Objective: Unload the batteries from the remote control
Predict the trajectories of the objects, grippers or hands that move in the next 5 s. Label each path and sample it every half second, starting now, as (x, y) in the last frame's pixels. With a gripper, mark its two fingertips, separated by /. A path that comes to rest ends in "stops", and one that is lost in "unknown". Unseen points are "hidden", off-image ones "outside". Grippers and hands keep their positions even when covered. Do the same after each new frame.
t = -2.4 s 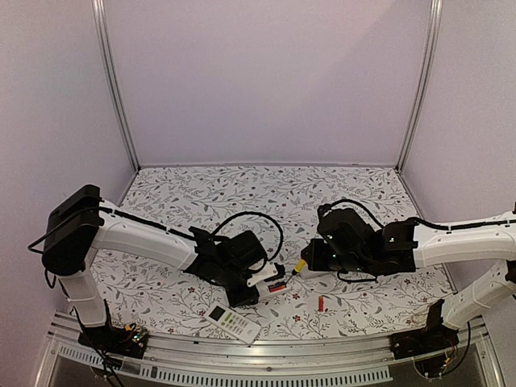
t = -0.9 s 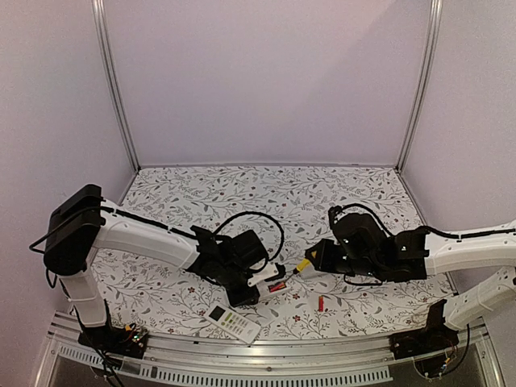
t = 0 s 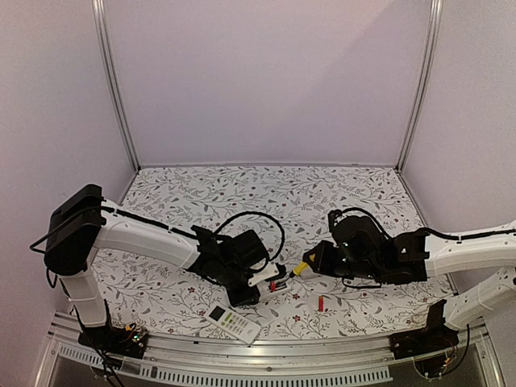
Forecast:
white remote with open battery compartment: (260, 291) (261, 291) (263, 290) (263, 290) (264, 292) (265, 293) (267, 293) (268, 299) (270, 303) stops
yellow-handled screwdriver: (298, 269) (296, 277) (298, 280) (300, 280) (304, 280) (305, 279) (312, 266) (318, 258) (307, 269) (299, 275) (298, 273)
red battery: (272, 286) (272, 285) (273, 284) (273, 284) (274, 285) (276, 288) (278, 287) (276, 293) (277, 299) (276, 302) (273, 303)
black battery: (277, 284) (277, 284) (278, 283) (278, 284) (280, 285) (281, 285) (284, 285) (283, 292) (285, 297) stops
robot's left gripper: (252, 292)/(255, 302) (252, 292)/(256, 303) (253, 294)/(257, 304) (254, 295)/(258, 304) (255, 296)/(259, 305) (255, 295)/(259, 306) (258, 293)/(262, 304) (257, 297)/(260, 308) (259, 302)/(261, 314) stops
robot's right gripper: (305, 257)/(309, 258) (303, 266)/(307, 267) (307, 267)/(312, 269) (311, 267)/(314, 269) (315, 268)/(319, 271) (316, 268)/(320, 270) (323, 258)/(326, 260) (330, 253)/(333, 255) (311, 258)/(314, 258) (298, 267)/(302, 267) (295, 266)/(299, 266)

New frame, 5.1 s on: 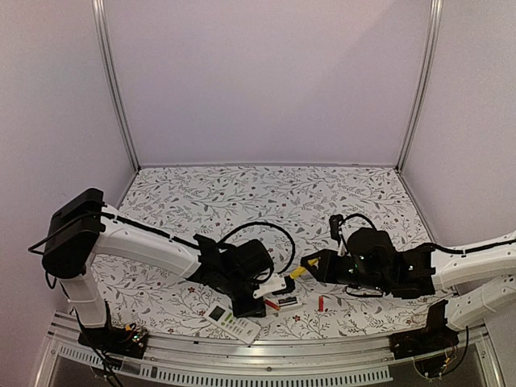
white remote with open battery compartment: (273, 306) (271, 308) (270, 311) (270, 313) (271, 314) (271, 314) (271, 314) (271, 314) (271, 314) (268, 306) (263, 294)
yellow-handled screwdriver: (298, 273) (298, 278) (298, 284) (296, 287) (296, 289) (294, 291) (292, 292) (293, 290) (297, 287) (306, 276) (315, 262)
red battery: (272, 304) hidden hidden hidden (273, 279) (273, 279) (273, 279) (273, 279) (273, 279) hidden hidden
black battery: (287, 301) (285, 304) (284, 307) (285, 310) (285, 311) (285, 311) (285, 312) (285, 312) (285, 311) (282, 301) (277, 285)
robot's left gripper: (260, 303)/(263, 314) (260, 303)/(262, 314) (258, 309)/(259, 320) (259, 312)/(259, 323) (259, 312)/(259, 323) (259, 312)/(259, 324) (259, 312)/(259, 323) (259, 312)/(259, 323) (259, 311)/(259, 323) (255, 302)/(258, 313) (251, 290)/(255, 301)
robot's right gripper: (303, 261)/(306, 262) (313, 264)/(317, 264) (300, 270)/(303, 268) (294, 272)/(297, 269) (294, 276)/(297, 273) (293, 278)/(296, 275) (288, 281)/(291, 277) (283, 280)/(285, 277) (289, 273)/(292, 270) (319, 252)/(322, 251) (321, 248)/(325, 248)

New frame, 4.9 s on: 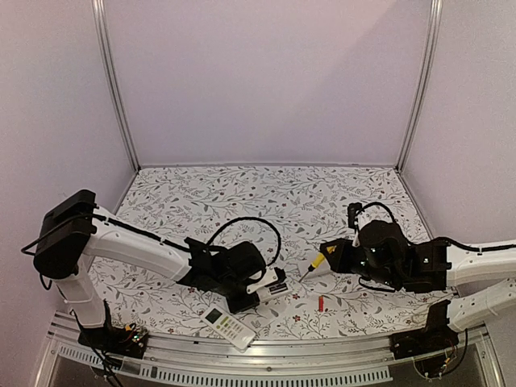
yellow-handled screwdriver: (317, 262) (306, 262) (296, 258) stops
robot's right gripper: (322, 247)/(326, 247) (310, 244)/(314, 245) (301, 243)/(306, 243) stops

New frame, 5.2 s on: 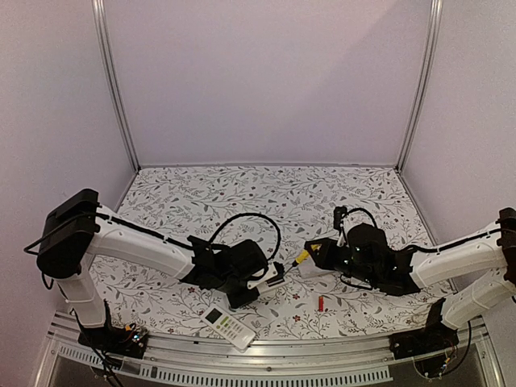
yellow-handled screwdriver: (300, 259) (299, 259) (304, 255) (303, 249) (295, 242) (289, 237) (291, 247) (291, 263) (289, 266) (292, 265) (302, 264)
robot's left gripper: (250, 285)/(254, 296) (253, 284)/(257, 295) (253, 284)/(258, 294) (252, 284)/(269, 301) (263, 248)/(274, 256) (268, 258)/(268, 259) (261, 274)/(261, 274) (264, 280)/(264, 280) (263, 281)/(263, 281) (264, 280)/(264, 280) (254, 275)/(260, 285)
robot's right gripper: (305, 246)/(309, 246) (302, 247)/(304, 248) (315, 245)/(318, 247) (313, 236)/(317, 237) (300, 228)/(302, 229) (297, 220)/(298, 220) (302, 229)/(308, 230) (278, 259)/(282, 256) (279, 265)/(282, 263) (284, 271)/(285, 270) (299, 260)/(300, 260)

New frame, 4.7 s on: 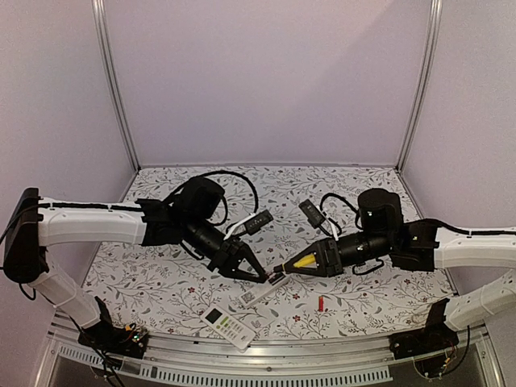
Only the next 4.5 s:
yellow-handled screwdriver: (293, 264) (310, 263) (303, 271) (297, 272) (297, 274) (299, 277) (299, 278) (303, 272) (315, 282) (317, 284)
black battery: (276, 277) (276, 277) (276, 277) (276, 277) (276, 277) (277, 276) (287, 268) (291, 266) stops
robot's left gripper: (265, 278)/(265, 279) (244, 280)/(259, 293) (240, 286)/(259, 303) (247, 291)/(259, 304) (252, 293)/(260, 302) (252, 294)/(260, 302) (253, 294)/(261, 302) (252, 291)/(260, 299) (238, 259)/(258, 274) (228, 259)/(247, 264)
robot's right gripper: (286, 268)/(287, 267) (307, 264)/(310, 265) (303, 272)/(306, 273) (294, 271)/(297, 272) (294, 275)/(298, 277) (296, 276)/(300, 279) (296, 276)/(299, 279) (301, 269)/(304, 271) (317, 280)/(320, 282) (314, 282)/(326, 288)

